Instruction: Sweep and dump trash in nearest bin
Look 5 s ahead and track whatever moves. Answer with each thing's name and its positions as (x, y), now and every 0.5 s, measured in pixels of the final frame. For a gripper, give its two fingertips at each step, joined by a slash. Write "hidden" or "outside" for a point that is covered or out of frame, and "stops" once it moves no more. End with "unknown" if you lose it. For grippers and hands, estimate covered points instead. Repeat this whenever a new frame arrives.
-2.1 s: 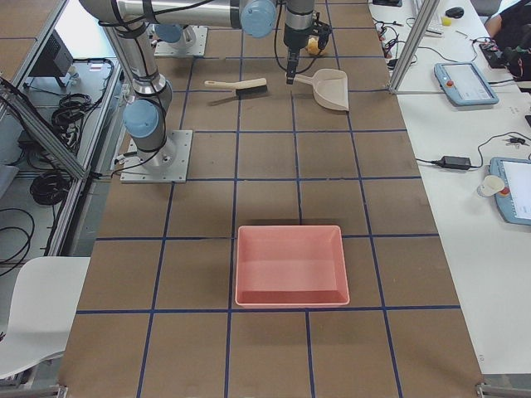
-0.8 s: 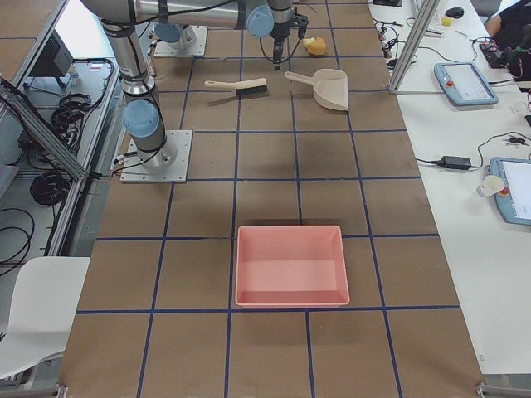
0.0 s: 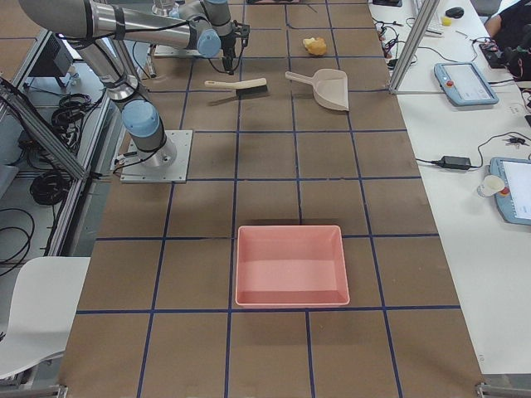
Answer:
robot's left gripper: outside outside outside (289, 0)/(290, 10) (299, 15)/(298, 24) (306, 38)/(305, 47) (304, 62)/(301, 73) (302, 69)/(299, 80) (300, 70)/(298, 81) (297, 72)/(295, 83) (295, 73)/(292, 84)
robot's right gripper: (234, 58)/(231, 74) (226, 69)/(226, 85) (226, 72)/(226, 87) (226, 73)/(228, 87) (227, 76)/(229, 90) (230, 77)/(232, 91) (243, 73)/(245, 87) (243, 71)/(244, 85) (231, 75)/(232, 90) (226, 73)/(227, 87) (226, 74)/(227, 89)

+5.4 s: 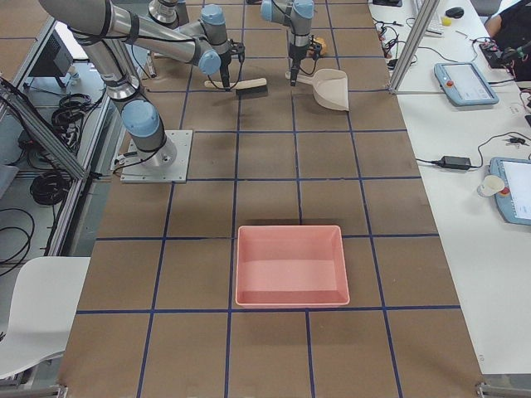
beige hand brush with black bristles: (241, 86) (241, 86) (241, 86) (241, 86) (241, 86) (241, 86) (244, 84) (258, 74) (271, 65) (287, 56) (315, 51)
beige dustpan: (327, 88) (327, 89) (328, 89) (335, 76) (338, 52) (331, 32) (323, 16) (316, 12) (310, 8) (306, 7) (311, 16)
robot's left gripper: (294, 75)/(292, 86) (294, 76)/(292, 84) (295, 78)/(294, 81) (300, 66)/(299, 70) (303, 40)/(302, 43) (299, 15)/(297, 19) outside outside outside outside outside
robot's right gripper: (226, 76)/(227, 90) (222, 78)/(223, 92) (222, 79)/(223, 92) (222, 79)/(223, 93) (221, 78)/(223, 92) (220, 79)/(221, 94) (223, 84)/(224, 91) (227, 82)/(227, 86) (242, 67)/(242, 71) (270, 54)/(270, 59) (300, 48)/(300, 52)

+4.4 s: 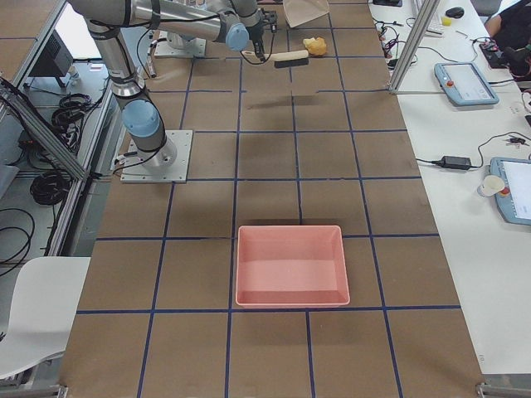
beige hand brush with black bristles: (281, 57) (311, 51) (326, 53) (339, 55) (337, 56) (334, 56) (329, 59) (321, 62) (312, 51) (303, 40) (296, 30)
beige dustpan: (304, 5) (311, 15) (310, 22) (309, 29) stops
orange-brown potato-like lump: (317, 48) (317, 48) hidden hidden hidden (317, 48) (317, 48) (317, 47) (317, 40) (318, 32) (318, 26)
robot's left gripper: outside outside outside (298, 1)/(293, 2) (298, 4)/(293, 4) stops
robot's right gripper: (263, 56)/(263, 60) (295, 49)/(295, 53) (312, 52)/(312, 56) (323, 53)/(324, 57) (324, 49)/(325, 53) (321, 53)/(321, 57) (313, 56)/(314, 60) (306, 59)/(307, 63) (296, 53)/(297, 57) (288, 39)/(288, 43) (280, 25)/(279, 29)

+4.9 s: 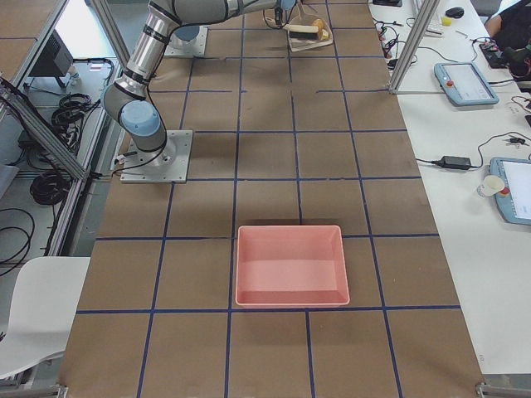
beige hand brush with black bristles: (295, 30) (297, 30) (304, 31) (311, 38) (311, 50) (301, 61) (288, 66) (274, 71) (265, 74) (257, 76) (252, 79)
beige dustpan: (309, 32) (312, 34) (314, 35) (316, 35) (318, 31) (319, 24) (318, 13) (316, 2) hidden hidden hidden
yellow scrap piece: hidden (302, 43) (303, 44) (306, 42) (309, 38) (311, 30) (312, 17) (313, 4) hidden hidden hidden
small tan bread piece: (324, 35) (325, 37) (327, 39) (329, 38) (332, 34) (334, 29) hidden hidden hidden hidden hidden
robot's left gripper: (298, 7)/(293, 7) (300, 10)/(294, 11) (300, 13)/(295, 14) (300, 12)/(295, 13) (300, 9)/(295, 10) (300, 6)/(296, 7) outside outside outside outside outside
robot's right gripper: (280, 26)/(280, 29) (280, 24)/(280, 27) (286, 27)/(286, 30) (297, 32)/(297, 35) (296, 46)/(296, 49) (282, 55)/(282, 59) (261, 68)/(261, 72) (255, 66)/(254, 71) (248, 66)/(248, 70) (240, 71)/(240, 75) (234, 76)/(235, 80)

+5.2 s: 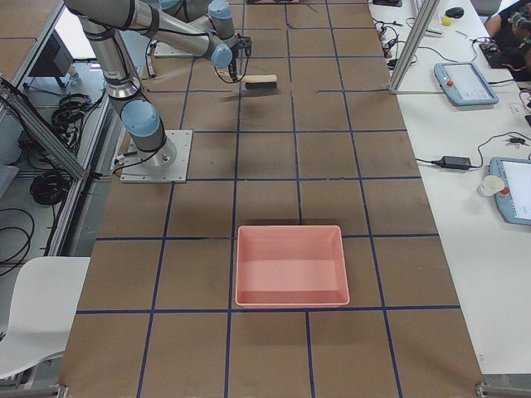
robot's right gripper: (235, 77)/(235, 80) (237, 75)/(237, 79) (234, 78)/(234, 82) (233, 80)/(233, 84) (234, 81)/(234, 85) (236, 76)/(236, 86) (249, 62)/(248, 75) (260, 51)/(259, 65) (276, 37)/(275, 52) (294, 39)/(293, 53) (296, 49)/(294, 64)

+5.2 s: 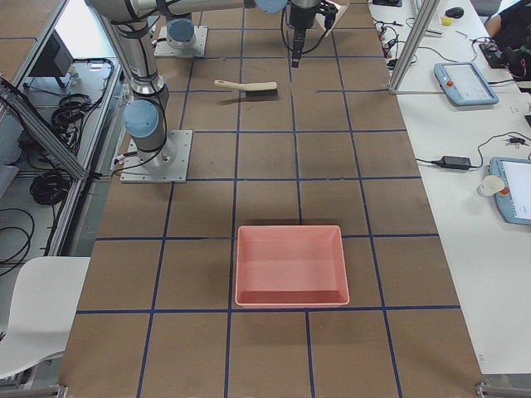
beige dustpan: (330, 14) (334, 29) (337, 44) (335, 60) (331, 70) (328, 77) (325, 84) (324, 87) stops
robot's left gripper: outside (312, 3)/(310, 7) (312, 20)/(311, 24) (308, 36)/(307, 40) (305, 54)/(304, 57) (302, 59)/(301, 63) (299, 65)/(298, 69) (297, 67)/(296, 71) (301, 47)/(301, 57) (293, 11)/(293, 22) outside

